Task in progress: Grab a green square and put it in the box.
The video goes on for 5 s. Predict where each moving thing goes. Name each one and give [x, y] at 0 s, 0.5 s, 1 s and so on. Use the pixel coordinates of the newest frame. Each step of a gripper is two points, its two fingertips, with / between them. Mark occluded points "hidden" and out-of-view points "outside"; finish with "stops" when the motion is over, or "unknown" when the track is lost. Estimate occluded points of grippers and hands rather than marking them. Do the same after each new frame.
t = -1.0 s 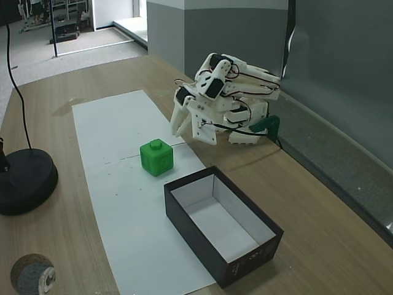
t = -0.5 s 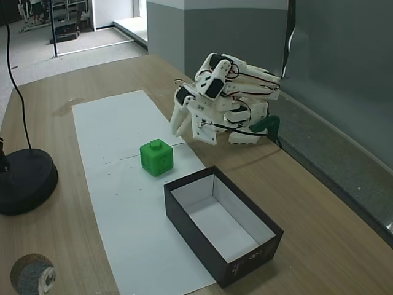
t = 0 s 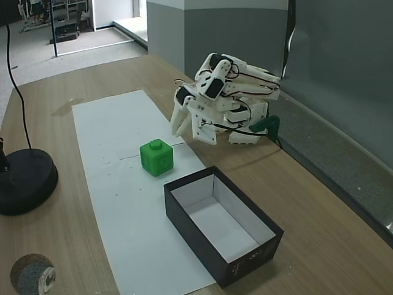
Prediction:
green cube block: [157, 157] [157, 157] [157, 157] [157, 157] [157, 157] [158, 154] [150, 103] [219, 151] [232, 179] [225, 207] [221, 219]
gripper: [176, 137]/[176, 137] [145, 100]/[145, 100] [169, 92]/[147, 72] [176, 131]/[142, 147] [173, 144]/[141, 163] [165, 153]/[155, 158] [152, 106]/[145, 104] [238, 150]/[241, 153] [233, 184]/[235, 190] [228, 173]/[232, 193] [190, 35]/[189, 34]

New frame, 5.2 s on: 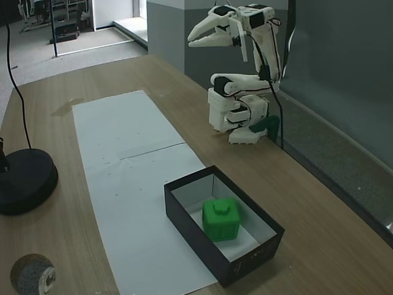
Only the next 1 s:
gripper: [189, 45]/[188, 44] [168, 67]/[167, 66] [155, 115]/[155, 114]

